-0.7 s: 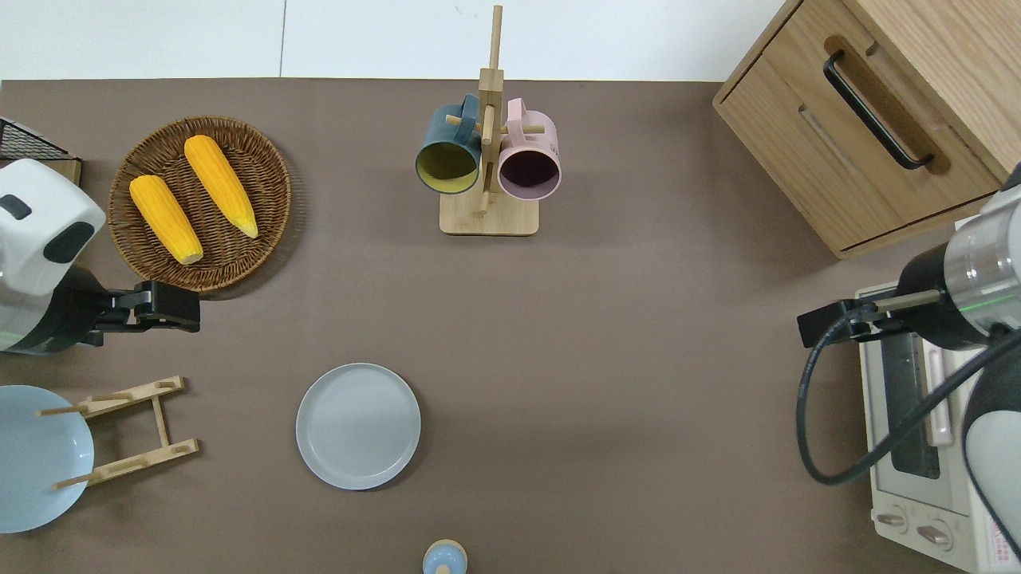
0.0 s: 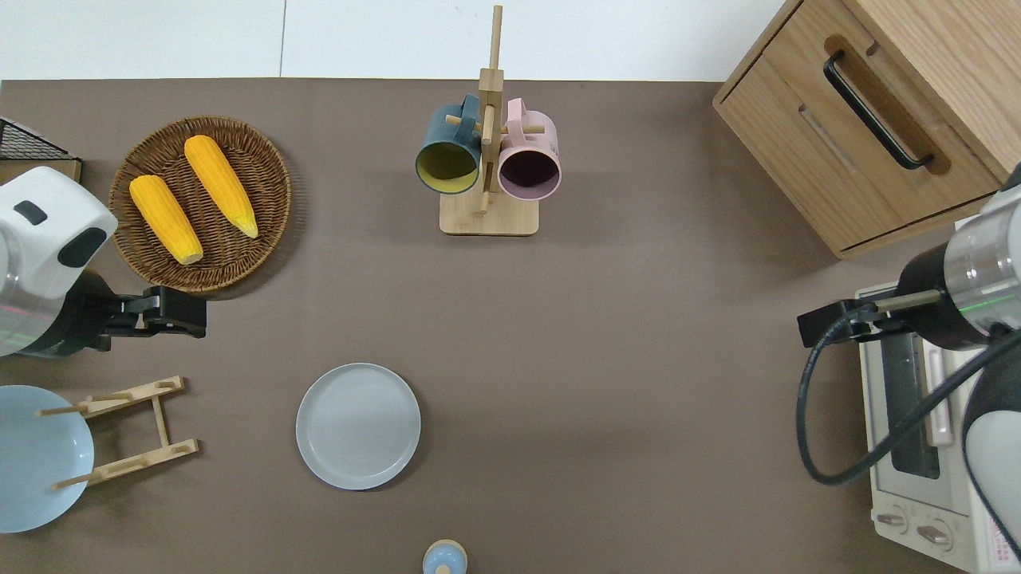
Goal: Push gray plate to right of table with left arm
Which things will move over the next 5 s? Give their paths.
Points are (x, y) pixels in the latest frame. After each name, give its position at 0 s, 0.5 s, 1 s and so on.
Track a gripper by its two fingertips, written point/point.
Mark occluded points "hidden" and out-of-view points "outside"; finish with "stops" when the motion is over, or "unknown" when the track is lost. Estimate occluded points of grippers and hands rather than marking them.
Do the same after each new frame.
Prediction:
gray plate: (359, 426) (359, 426) (359, 426) (359, 426) (359, 426) (359, 426) (359, 426) (359, 426) (360, 425) (387, 414) (448, 404)
robot's left gripper: (199, 329)/(111, 343) (209, 341)/(124, 354) (239, 364)/(162, 376) (268, 397)/(201, 409) (292, 435)/(232, 448) (316, 442)/(261, 453) (319, 432)/(283, 439) (305, 433)/(303, 433) (305, 433)/(303, 433) (336, 427)/(335, 427) (394, 416)/(392, 416)

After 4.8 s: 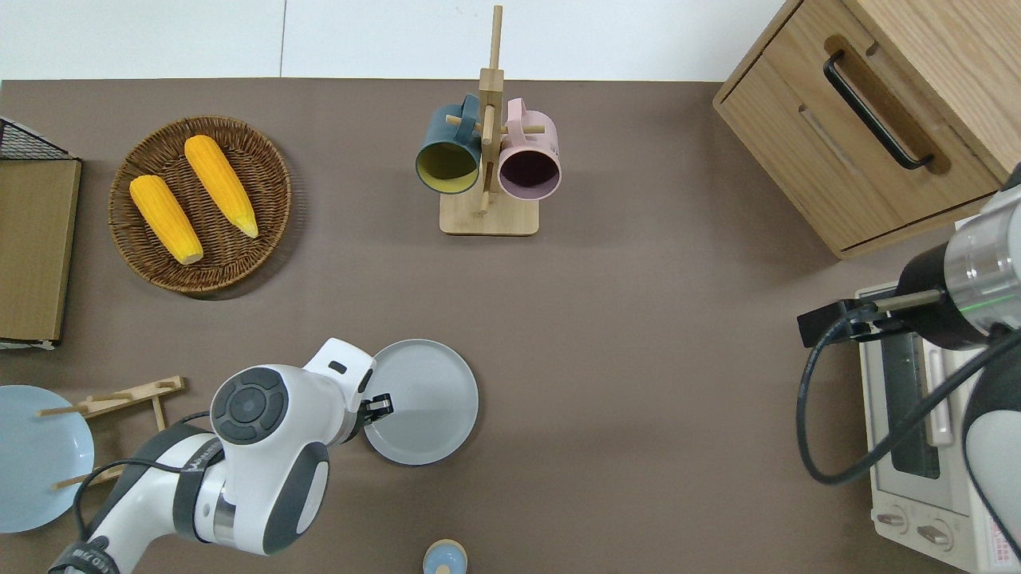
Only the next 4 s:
gray plate: (418, 402) (492, 408) (566, 414) (632, 423) (654, 426) stops
robot's left gripper: (367, 419)/(365, 420) (444, 418)/(442, 418) (518, 432)/(517, 433) (589, 455)/(587, 456) (616, 461)/(614, 463) (623, 442)/(588, 468) (626, 440)/(574, 470) (569, 424)/(502, 447) (462, 399)/(379, 426)

